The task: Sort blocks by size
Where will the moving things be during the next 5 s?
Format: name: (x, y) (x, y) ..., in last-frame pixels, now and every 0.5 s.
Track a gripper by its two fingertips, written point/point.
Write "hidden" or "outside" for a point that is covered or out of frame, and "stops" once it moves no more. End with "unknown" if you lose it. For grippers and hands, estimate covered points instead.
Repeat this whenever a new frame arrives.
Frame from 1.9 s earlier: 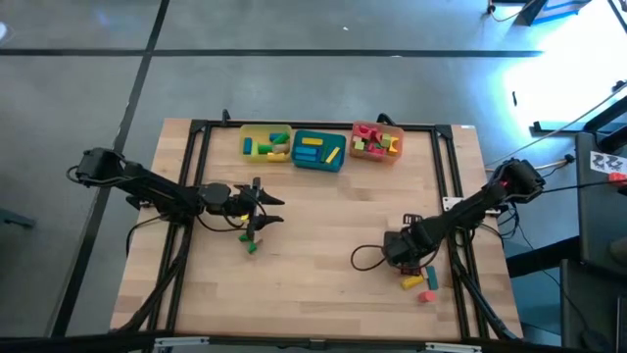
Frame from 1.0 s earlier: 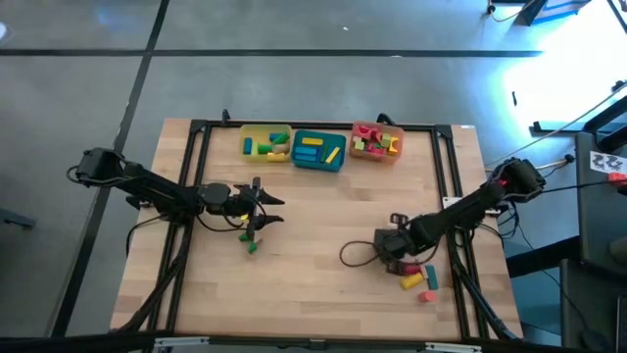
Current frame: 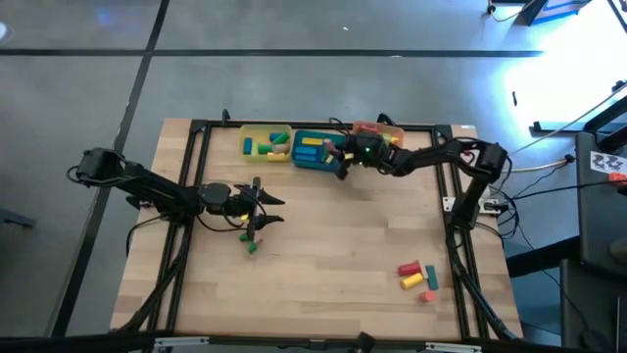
pink flat block: (330, 147) hidden (315, 161) stops
robot's left gripper: (285, 205)/(284, 217) (285, 205)/(284, 218) (285, 205)/(284, 218) (285, 204)/(284, 216) (285, 206)/(284, 218) (267, 222)/(265, 234) (244, 225)/(244, 237) (240, 231)/(241, 242) (244, 228)/(247, 240) (245, 232)/(245, 234) (248, 239)/(248, 241)
robot's right gripper: (329, 152)/(331, 148) (310, 159)/(312, 153) (296, 216)/(294, 207) (290, 221)/(290, 212) (291, 232)/(289, 223) (293, 234)/(291, 224) (293, 229)/(292, 220) (294, 230)/(293, 220) (294, 230)/(293, 221) (297, 228)/(296, 219) (319, 216)/(318, 206)

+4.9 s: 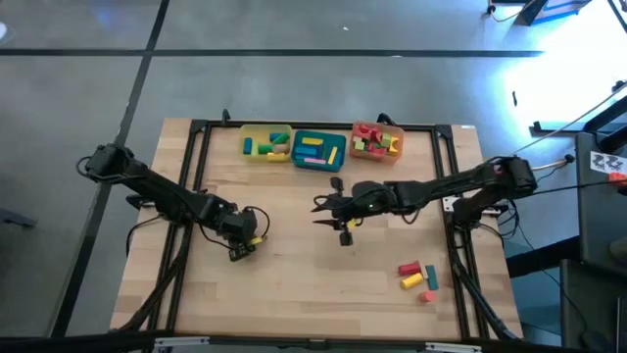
green arch block: hidden (291, 227) (324, 192) (356, 158) (382, 132) (380, 138) (378, 144) stops
robot's left gripper: (245, 238)/(246, 239) (289, 223)/(289, 224) (335, 164)/(336, 166) (373, 130)/(374, 132) (380, 123)/(381, 125) (378, 121)/(382, 129) (382, 118)/(386, 128) (379, 120)/(382, 131) (377, 134)/(380, 144) (365, 141)/(366, 152) (357, 160)/(358, 170)
robot's right gripper: (313, 221)/(312, 211) (351, 192)/(352, 182) (366, 183)/(368, 173) (383, 209)/(383, 200) (385, 211)/(385, 202) (402, 224)/(403, 216) (416, 230)/(419, 223) (427, 268)/(431, 260) (429, 293)/(434, 286) (431, 293)/(440, 281) (424, 300)/(434, 287)

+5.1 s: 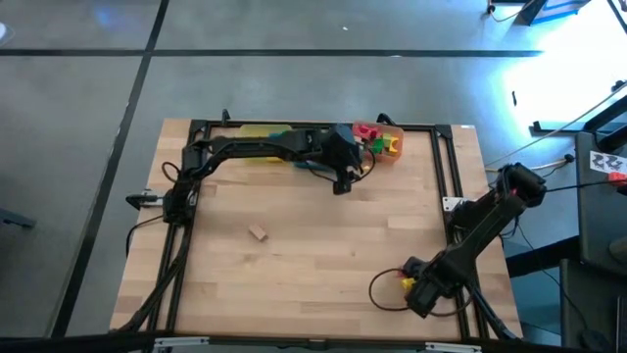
salmon pink cylinder: hidden hidden hidden hidden hidden hidden hidden (304, 190) (279, 152) (265, 150) (259, 150)
robot's left gripper: (358, 164)/(359, 175) (360, 181)/(359, 191) (359, 181)/(358, 192) (357, 185)/(356, 197) (346, 183)/(344, 194) (314, 189)/(313, 202) (281, 197)/(282, 208) (267, 198)/(269, 208) (268, 197)/(270, 207) (268, 197)/(270, 207) (260, 203)/(262, 213)
robot's right gripper: (424, 300)/(434, 287) (423, 299)/(432, 286) (422, 301)/(431, 288) (422, 303)/(430, 289) (425, 303)/(430, 293) (422, 300)/(425, 292) (379, 276)/(380, 267) (294, 189)/(297, 180) (278, 149)/(281, 142) (262, 141)/(267, 133) (281, 142)/(287, 129)

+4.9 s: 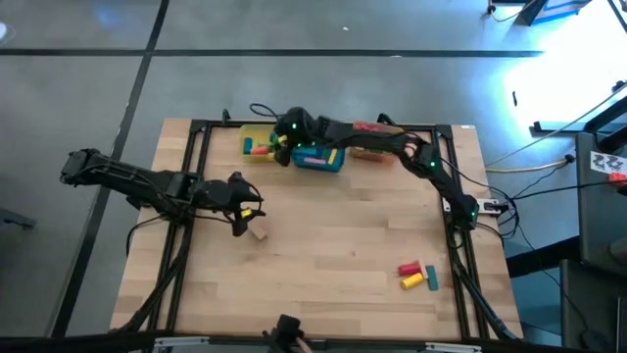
natural wood block: (258, 231) (258, 231) hidden hidden hidden hidden hidden (329, 174) (366, 149) (386, 137) (381, 137)
robot's left gripper: (264, 200)/(266, 210) (257, 217)/(255, 228) (260, 224)/(256, 234) (259, 226)/(254, 236) (260, 227)/(256, 236) (260, 228)/(256, 236) (278, 226)/(275, 233) (326, 173)/(326, 181) (372, 135)/(375, 142) (385, 141)/(388, 147) (377, 129)/(383, 138)
robot's right gripper: (271, 145)/(277, 133) (312, 131)/(317, 116) (350, 143)/(357, 126) (358, 155)/(366, 136) (374, 153)/(383, 134) (391, 166)/(403, 150) (382, 208)/(390, 193) (372, 245)/(374, 230) (378, 259)/(377, 244) (386, 273)/(383, 259) (386, 274)/(383, 260)

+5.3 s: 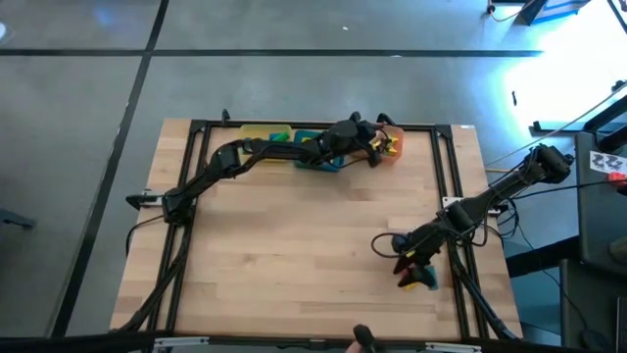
red cylinder: (409, 269) (399, 249) (388, 229) (375, 203) hidden hidden (349, 171) hidden (349, 171) stops
yellow cylinder: (411, 281) (408, 275) (405, 269) (397, 262) (385, 258) (364, 246) (335, 221) (290, 158) (271, 135) (269, 144) (268, 147)
robot's left gripper: (384, 127)/(390, 138) (380, 134)/(383, 146) (376, 157)/(377, 170) (375, 164)/(375, 177) (363, 168)/(363, 181) (335, 165)/(337, 177) (298, 172)/(301, 184) (283, 178)/(286, 190) (281, 180)/(283, 192) (271, 186)/(274, 199) (276, 196)/(278, 208)
robot's right gripper: (398, 286)/(394, 274) (417, 303)/(412, 289) (419, 293)/(415, 277) (412, 288)/(408, 272) (391, 262)/(384, 248) (382, 258)/(377, 250) (336, 225)/(334, 217) (283, 161)/(284, 152) (269, 136)/(272, 128) (277, 138)/(282, 127) (323, 169)/(326, 158)

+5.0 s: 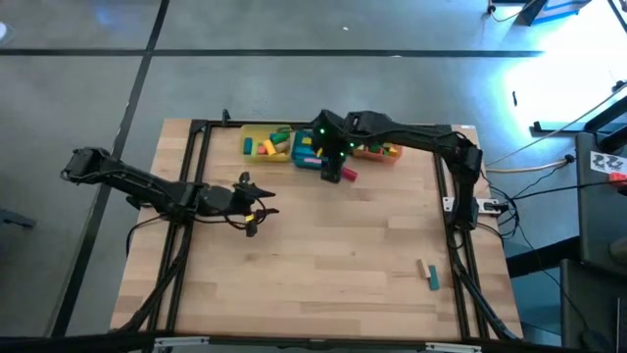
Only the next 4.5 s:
red cylinder: (348, 174) hidden hidden hidden (332, 171) (301, 164) (277, 146) (265, 137) stops
robot's right gripper: (321, 167)/(324, 155) (342, 185)/(345, 173) (349, 177)/(353, 166) (351, 180)/(355, 172) (345, 184)/(348, 178) (291, 163)/(293, 155) (269, 138)/(273, 131) (265, 132)/(272, 123) (306, 154)/(312, 143) (362, 210)/(371, 197)

